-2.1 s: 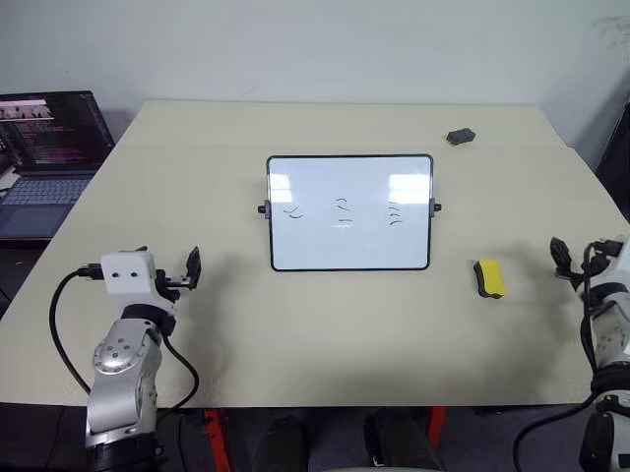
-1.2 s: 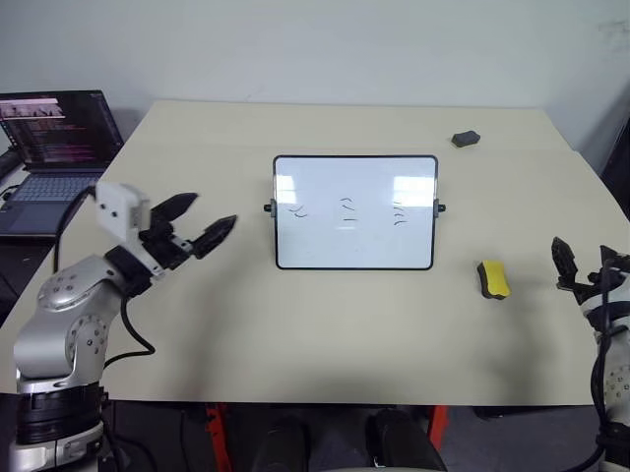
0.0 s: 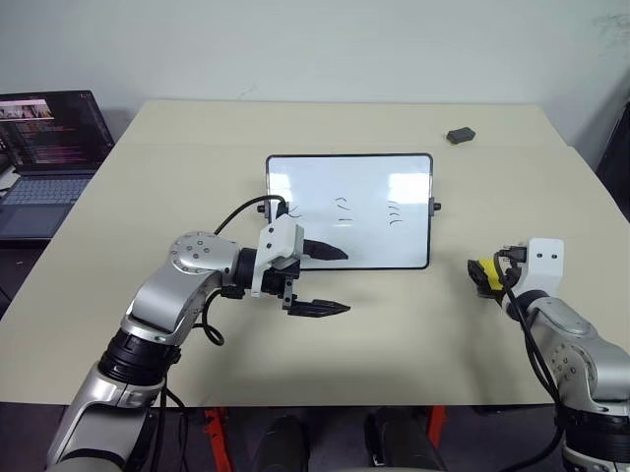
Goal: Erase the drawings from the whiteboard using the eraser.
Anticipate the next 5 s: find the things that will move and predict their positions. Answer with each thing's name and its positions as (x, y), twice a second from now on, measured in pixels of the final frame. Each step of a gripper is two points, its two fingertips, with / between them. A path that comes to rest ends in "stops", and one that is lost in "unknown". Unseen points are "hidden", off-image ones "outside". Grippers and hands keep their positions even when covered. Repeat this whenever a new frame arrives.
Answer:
yellow and black eraser: (489, 278) (489, 278) (490, 278) (495, 276) (489, 256) (446, 191) (412, 180) (387, 212) (383, 225) (398, 191) (392, 230)
left gripper: (348, 258)/(350, 308) (351, 261)/(353, 311) (351, 262)/(353, 312) (346, 257)/(351, 306) (323, 238)/(340, 280) (308, 228)/(331, 265) (307, 221)/(333, 255) (313, 214)/(340, 248) (299, 214)/(326, 247) (287, 218)/(315, 249) (288, 219)/(316, 249)
right gripper: (468, 261)/(510, 259) (468, 266)/(508, 261) (467, 261)/(505, 257) (479, 260)/(504, 258) (474, 243)/(497, 240) (430, 180)/(452, 175) (395, 171)/(415, 165) (371, 206)/(389, 197) (367, 219)/(384, 208) (382, 183)/(400, 173) (376, 224)/(392, 214)

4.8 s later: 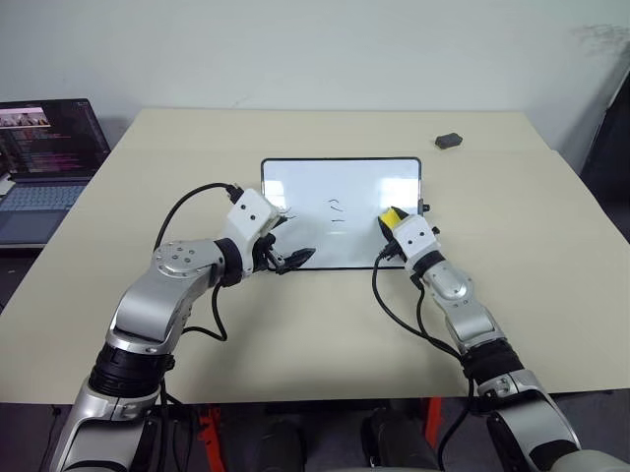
yellow and black eraser: (395, 223) (388, 240) (399, 187) (398, 225) (401, 211) (401, 208) (408, 209) (419, 245) (411, 242) (363, 185) (339, 220)
left gripper: (287, 218)/(316, 249) (288, 219)/(316, 249) (288, 221)/(317, 251) (290, 223)/(318, 254) (290, 223)/(319, 254) (290, 223)/(319, 253) (288, 222)/(317, 251) (255, 222)/(293, 240) (239, 228)/(279, 243) (243, 225)/(282, 245) (246, 223)/(284, 244)
right gripper: (378, 217)/(394, 206) (372, 235)/(389, 224) (385, 180)/(403, 170) (384, 222)/(400, 211) (387, 207)/(403, 197) (387, 202)/(403, 193) (390, 202)/(408, 193) (396, 238)/(411, 226) (387, 235)/(400, 222) (345, 180)/(359, 167) (324, 219)/(335, 205)

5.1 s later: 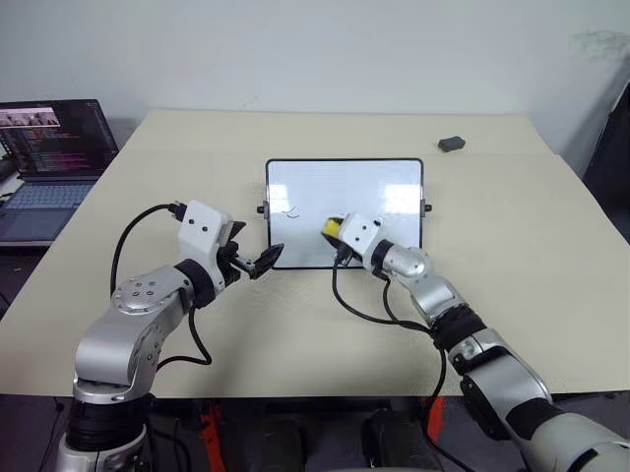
yellow and black eraser: (336, 232) (357, 180) (348, 221) (358, 192) (374, 206) (393, 232) (409, 261) (373, 222) (321, 186) (296, 206) (295, 210)
left gripper: (246, 223)/(285, 244) (248, 221)/(286, 242) (249, 220)/(286, 242) (247, 225)/(284, 247) (242, 226)/(280, 246) (234, 225)/(274, 240) (224, 229)/(268, 239) (215, 231)/(257, 241) (211, 232)/(250, 246) (215, 234)/(252, 251) (205, 238)/(243, 253)
right gripper: (322, 232)/(332, 217) (340, 176)/(354, 162) (333, 221)/(342, 206) (339, 189)/(351, 173) (355, 202)/(368, 188) (373, 225)/(387, 213) (388, 251)/(403, 241) (350, 215)/(363, 200) (303, 183)/(314, 167) (282, 208)/(290, 193) (279, 212)/(287, 196)

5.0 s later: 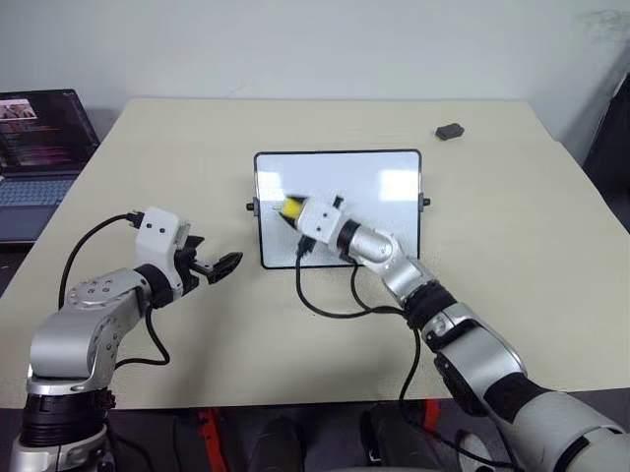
yellow and black eraser: (295, 210) (280, 202) (278, 217) (276, 229) (287, 208) (285, 218) (295, 203) (290, 221) (353, 222) (447, 251) (489, 283)
left gripper: (205, 238)/(243, 253) (205, 243)/(242, 258) (206, 242)/(243, 258) (207, 242)/(245, 258) (208, 242)/(245, 258) (209, 241)/(247, 258) (214, 239)/(250, 256) (215, 239)/(252, 256) (260, 244)/(289, 273) (333, 254)/(348, 300) (379, 257)/(385, 308)
right gripper: (279, 212)/(287, 196) (266, 203)/(275, 189) (264, 220)/(272, 205) (263, 231)/(270, 216) (274, 210)/(281, 194) (272, 220)/(279, 205) (283, 205)/(290, 189) (277, 225)/(284, 208) (339, 220)/(351, 206) (429, 242)/(447, 232) (477, 272)/(499, 269)

